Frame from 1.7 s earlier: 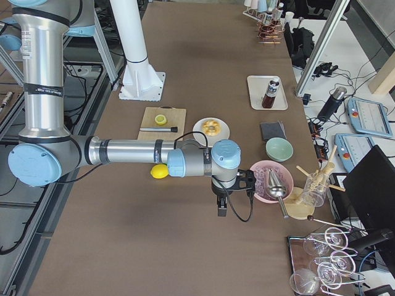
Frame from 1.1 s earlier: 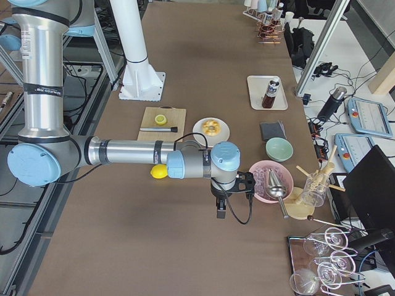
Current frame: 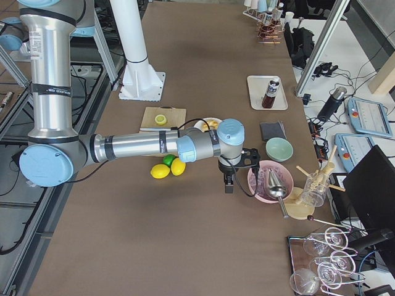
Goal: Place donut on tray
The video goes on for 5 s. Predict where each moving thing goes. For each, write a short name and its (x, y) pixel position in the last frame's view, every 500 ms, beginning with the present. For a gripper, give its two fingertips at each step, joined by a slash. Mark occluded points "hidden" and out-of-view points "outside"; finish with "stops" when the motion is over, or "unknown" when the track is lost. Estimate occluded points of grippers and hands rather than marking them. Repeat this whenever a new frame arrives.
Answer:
round white plate: (211, 132) (211, 132) (211, 132) (211, 132) (211, 132) (211, 132) (211, 132) (217, 123) (223, 112) (226, 89) (227, 69)
golden yellow donut: (211, 128) (211, 128) hidden hidden hidden hidden hidden hidden hidden hidden (230, 66)
robot's right gripper: (228, 167)/(228, 186) (224, 153)/(225, 170) (218, 146)/(219, 162) (215, 138)/(216, 153) (213, 137)/(213, 152) (213, 143)/(213, 147) (213, 145)/(213, 145) (216, 138)/(216, 138) (224, 126)/(224, 126) (232, 104)/(232, 104) (225, 81)/(225, 82)

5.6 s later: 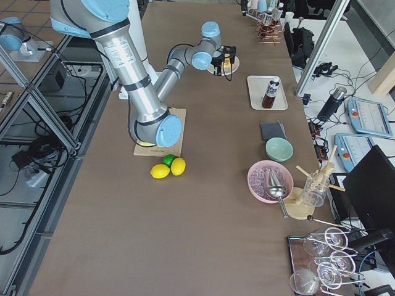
robot's left gripper: (245, 14)/(243, 18) (237, 31)/(236, 34) (230, 40)/(230, 43) (227, 45)/(227, 47) (223, 50)/(223, 52) (221, 52)/(221, 53) stops
robot's right gripper: (220, 75)/(220, 75) (219, 75)/(219, 76) (217, 74)/(217, 74) (216, 72)/(216, 72) (216, 71)/(216, 71) (216, 71)/(216, 71) (217, 70)/(217, 70) (217, 70)/(217, 70) (218, 70)/(218, 70) (218, 69)/(218, 70) (221, 63)/(220, 67)

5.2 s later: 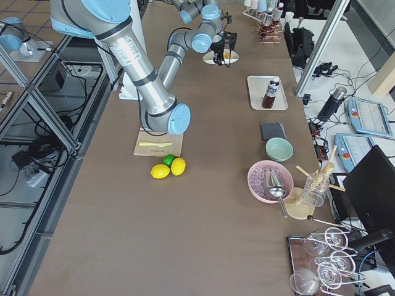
round white plate: (221, 57) (221, 59) (220, 61) (221, 62) (221, 62) (223, 58) (225, 56) (227, 56) (233, 58) (247, 64) (260, 70)
golden yellow donut: (224, 55) (224, 57) (223, 60) (223, 62) (223, 63) hidden hidden hidden hidden hidden (260, 72)
robot's left gripper: (219, 53)/(219, 53) (219, 53)/(219, 54) (219, 54)/(219, 54) (220, 56)/(220, 56) (220, 56)/(220, 56) (221, 51)/(221, 51) (224, 46)/(224, 46) (226, 47)/(226, 48) (237, 50)/(237, 50) (248, 56)/(248, 56) (255, 62)/(255, 62)
robot's right gripper: (221, 61)/(220, 66) (222, 60)/(221, 65) (222, 61)/(221, 66) (224, 60)/(221, 67) (224, 60)/(221, 70) (227, 68)/(223, 80) (230, 84)/(226, 96) (233, 105)/(232, 118) (237, 123)/(236, 136) (234, 136)/(234, 151) (229, 145)/(229, 161)

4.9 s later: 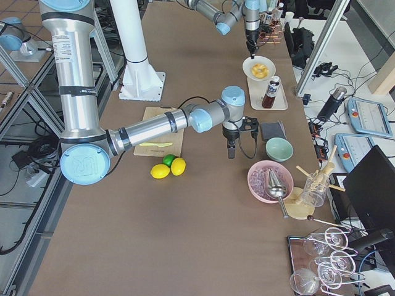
round white plate: (259, 68) (261, 74) (263, 80) (265, 86) stops
golden yellow donut: (260, 71) (262, 76) (264, 81) (266, 86) stops
robot's left gripper: (253, 61)/(254, 61) (259, 67)/(260, 68) (257, 73)/(257, 73) (256, 74)/(258, 76) (254, 70)/(261, 75) (247, 56)/(253, 61) (235, 38)/(238, 44) (230, 15)/(231, 21) outside/(227, 3) outside/(225, 3) outside/(224, 4)
robot's right gripper: (230, 144)/(230, 160) (230, 148)/(229, 164) (230, 147)/(230, 163) (231, 147)/(231, 163) (232, 146)/(231, 163) (234, 154)/(235, 172) (232, 177)/(236, 196) (227, 192)/(232, 213) (221, 198)/(225, 219) (222, 196)/(227, 218) (224, 194)/(229, 215)

